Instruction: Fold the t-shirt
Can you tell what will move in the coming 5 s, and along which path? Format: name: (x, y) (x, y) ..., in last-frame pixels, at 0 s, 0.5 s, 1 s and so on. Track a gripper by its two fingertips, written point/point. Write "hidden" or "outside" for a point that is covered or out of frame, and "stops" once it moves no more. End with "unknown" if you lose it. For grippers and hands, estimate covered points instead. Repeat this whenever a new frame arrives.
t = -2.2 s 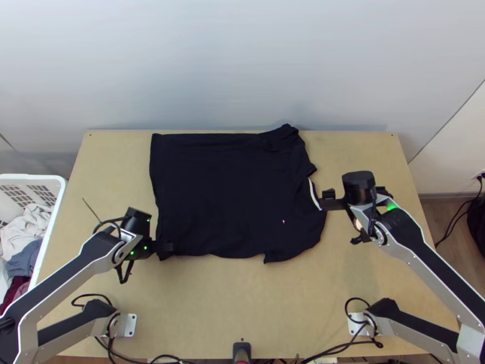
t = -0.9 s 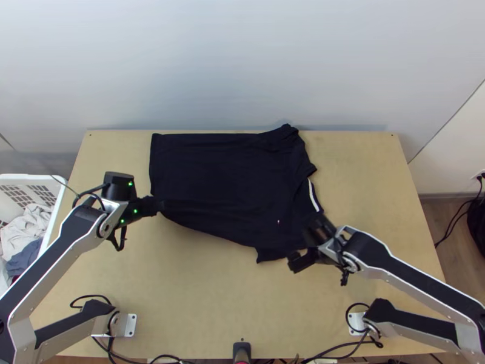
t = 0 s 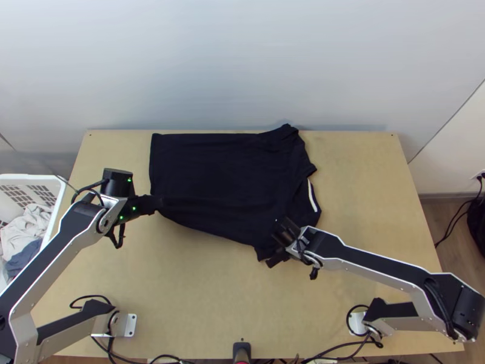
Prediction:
dark navy t-shirt: (236, 189) (236, 190) (235, 199) (236, 200) (237, 199) (237, 199) (237, 199) (237, 199) (237, 199) (235, 200) (233, 201)
robot's left gripper: (147, 203)/(148, 203) (146, 217)/(147, 217) (150, 241)/(150, 241) (154, 214)/(154, 214) (148, 202)/(166, 199) (144, 214)/(164, 210) (151, 218)/(171, 216) (159, 217)/(160, 217) (144, 211)/(144, 211) (140, 213)/(140, 213) (139, 221)/(140, 221)
robot's right gripper: (281, 246)/(283, 245) (298, 245)/(298, 245) (304, 269)/(304, 269) (307, 246)/(307, 246) (296, 229)/(312, 224) (290, 213)/(316, 210) (288, 208)/(315, 205) (287, 219)/(313, 215) (277, 243)/(302, 234) (277, 261)/(294, 250) (294, 252)/(297, 250)

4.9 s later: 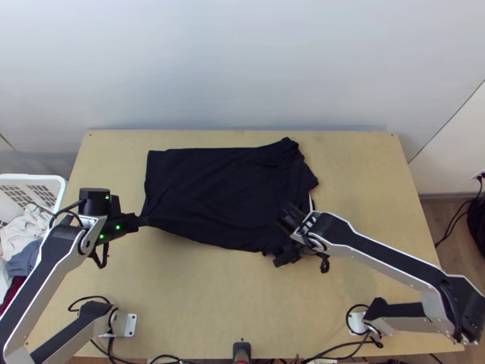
dark navy t-shirt: (233, 201) (233, 202) (233, 202) (233, 202) (233, 202) (233, 202) (233, 202) (232, 203) (230, 207) (231, 222) (233, 228)
robot's left gripper: (139, 219)/(139, 219) (133, 227)/(154, 222) (147, 209)/(169, 204) (157, 197)/(178, 194) (170, 196)/(171, 195) (159, 196)/(159, 196) (142, 212)/(142, 212) (136, 223)/(136, 223) (136, 243)/(136, 243) (139, 275)/(139, 275) (139, 281)/(139, 281)
robot's right gripper: (290, 252)/(294, 250) (305, 254)/(305, 254) (305, 247)/(307, 245) (294, 248)/(319, 237) (295, 240)/(322, 232) (286, 250)/(313, 239) (281, 266)/(304, 250) (290, 251)/(293, 249) (304, 263)/(304, 263) (310, 290)/(310, 290) (316, 297)/(316, 297)

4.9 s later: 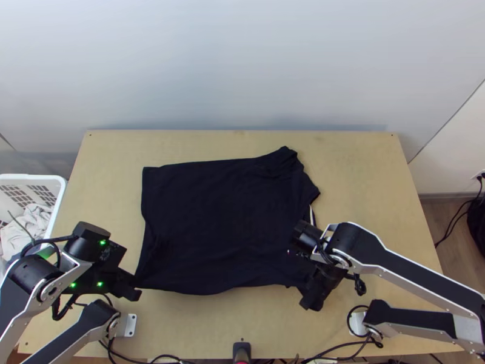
robot's left gripper: (139, 279)/(139, 279) (139, 275)/(144, 278) (130, 241)/(154, 241) (124, 191)/(147, 184) (132, 183)/(155, 177) (137, 180)/(157, 176) (148, 176)/(148, 176) (146, 171)/(146, 171) stops
robot's right gripper: (315, 295)/(315, 295) (311, 306)/(319, 295) (300, 282)/(324, 264) (292, 208)/(320, 205) (287, 174)/(315, 175) (286, 171)/(313, 172) (283, 167)/(309, 169) (278, 157)/(302, 160) (280, 154)/(304, 157) (286, 149)/(293, 150) (289, 151)/(289, 151)

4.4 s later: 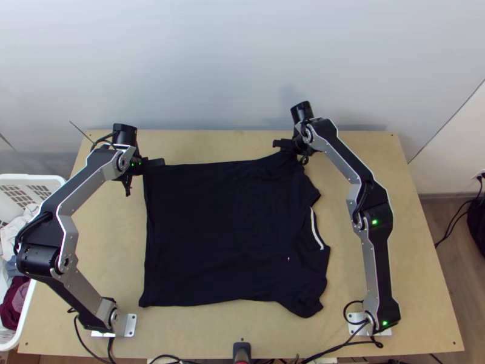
dark navy t-shirt: (233, 233) (233, 233) (233, 233) (233, 233) (233, 232) (232, 217) (231, 210) (231, 210) (232, 218) (232, 222) (232, 224)
robot's left gripper: (145, 168)/(145, 168) (145, 169)/(145, 169) (145, 169)/(145, 169) (145, 168)/(145, 168) (143, 166)/(143, 166) (135, 146)/(135, 146) (131, 128)/(131, 128) (137, 150)/(137, 150) (135, 173)/(135, 173) (133, 196)/(133, 196) (135, 212)/(135, 212)
robot's right gripper: (284, 151)/(297, 152) (289, 151)/(289, 151) (283, 157)/(303, 156) (287, 157)/(296, 156) (292, 153)/(292, 153) (307, 128)/(307, 128) (312, 117)/(312, 117) (313, 145)/(313, 145) (311, 172)/(311, 172) (313, 199)/(313, 199) (312, 217)/(312, 217)

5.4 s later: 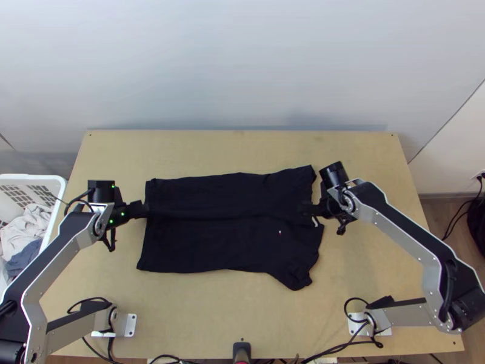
dark navy t-shirt: (232, 224) (232, 224) (232, 224) (232, 224) (232, 224) (232, 224) (232, 224) (232, 218) (231, 209) (230, 199) (230, 193)
robot's left gripper: (130, 211)/(142, 208) (130, 236)/(148, 232) (135, 257)/(153, 258) (137, 262)/(151, 263) (148, 256)/(148, 256) (145, 255)/(145, 255) (143, 255)/(143, 255) (139, 249)/(139, 249) (134, 226)/(134, 226) (131, 178)/(131, 178) (136, 163)/(136, 163)
robot's right gripper: (302, 213)/(326, 214) (308, 206)/(336, 207) (302, 230)/(330, 226) (299, 255)/(327, 246) (297, 286)/(322, 271) (294, 296)/(315, 282) (294, 284)/(302, 279) (300, 267)/(300, 267) (308, 217)/(308, 217) (304, 177)/(305, 177) (299, 163)/(299, 163)

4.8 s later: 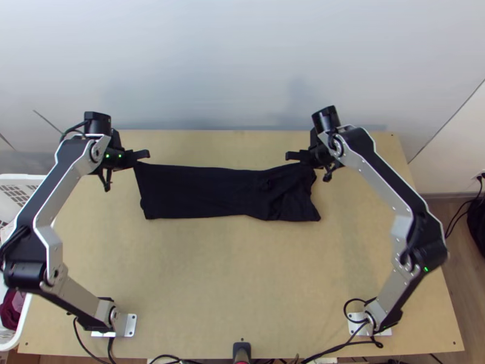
dark navy t-shirt: (230, 193) (231, 194) (233, 195) (233, 195) (233, 195) (233, 194) (236, 189) (245, 187) (257, 187) (268, 188) (272, 191)
robot's left gripper: (133, 163)/(133, 163) (140, 168)/(140, 168) (134, 177)/(153, 171) (132, 194)/(154, 190) (142, 200)/(160, 197) (153, 195)/(154, 195) (158, 167)/(159, 167) (183, 151)/(184, 151) (221, 155)/(221, 155) (267, 162)/(268, 162) (294, 176)/(295, 177)
robot's right gripper: (301, 164)/(301, 164) (297, 164)/(298, 164) (284, 164)/(307, 166) (272, 161)/(299, 162) (263, 176)/(290, 174) (258, 192)/(283, 187) (256, 208)/(280, 202) (262, 196)/(287, 192) (290, 174)/(318, 174) (316, 178)/(345, 182) (326, 178)/(355, 185)

